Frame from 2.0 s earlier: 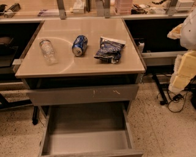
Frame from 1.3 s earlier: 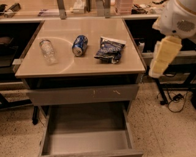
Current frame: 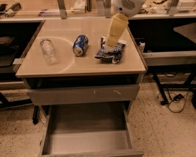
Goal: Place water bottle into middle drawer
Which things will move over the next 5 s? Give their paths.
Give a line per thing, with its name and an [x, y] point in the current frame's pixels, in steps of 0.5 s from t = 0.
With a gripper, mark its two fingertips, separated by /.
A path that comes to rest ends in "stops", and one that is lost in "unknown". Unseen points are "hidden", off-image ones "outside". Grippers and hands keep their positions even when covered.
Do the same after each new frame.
robot gripper with yellow fingers: [108, 50]/[121, 7] [98, 43]/[114, 5] [86, 43]/[105, 6] [74, 45]/[95, 8] [62, 47]/[86, 10] [48, 48]/[72, 13] [40, 47]/[64, 14] [38, 47]/[64, 17] [40, 47]/[65, 24] [39, 48]/[64, 30] [32, 51]/[57, 32]

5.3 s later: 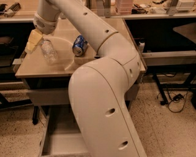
clear plastic water bottle: [48, 51] [48, 51] [48, 51] [48, 51] [48, 51] [48, 51] [48, 51] [48, 50] [47, 50] [47, 48] [45, 48]
robot gripper with yellow fingers: [28, 52]/[53, 33] [30, 52]/[55, 35] [35, 52]/[61, 38] [33, 53]/[60, 39] [32, 54]/[59, 41] [32, 56]/[59, 43] [36, 57]/[57, 47] [38, 56]/[55, 48] [40, 55]/[53, 49] [42, 54]/[51, 48] [41, 55]/[49, 48]

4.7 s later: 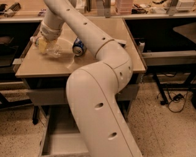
clear plastic water bottle: [47, 47] [45, 50] [46, 54] [44, 58] [43, 67] [41, 72] [39, 81] [47, 95] [54, 103] [60, 113] [65, 122]
robot gripper with yellow fingers: [43, 53]/[51, 47] [42, 56]/[49, 50] [42, 61]/[50, 54] [40, 66]/[48, 58] [38, 76]/[47, 67] [36, 81]/[45, 71] [32, 90]/[43, 80] [39, 104]/[50, 94] [45, 112]/[56, 102] [51, 121]/[62, 112] [57, 129]/[68, 121]

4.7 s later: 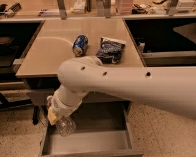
clear plastic water bottle: [61, 117] [67, 125] [71, 129] [73, 131] [76, 133] [77, 133] [77, 135] [77, 136] [81, 134] [85, 133] [87, 132]
robot gripper with yellow fingers: [52, 125]/[64, 116] [59, 131]/[71, 124] [63, 134]/[75, 128] [66, 135]/[78, 130] [68, 136]/[81, 133] [70, 136]/[82, 133] [70, 137]/[82, 135] [70, 137]/[83, 136] [74, 134]/[87, 134] [79, 133]/[91, 133] [81, 132]/[92, 133]

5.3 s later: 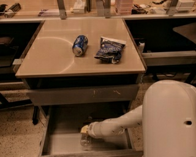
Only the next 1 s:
robot gripper with yellow fingers: [81, 132]/[93, 133] [80, 132]/[94, 133] [77, 131]/[96, 134]

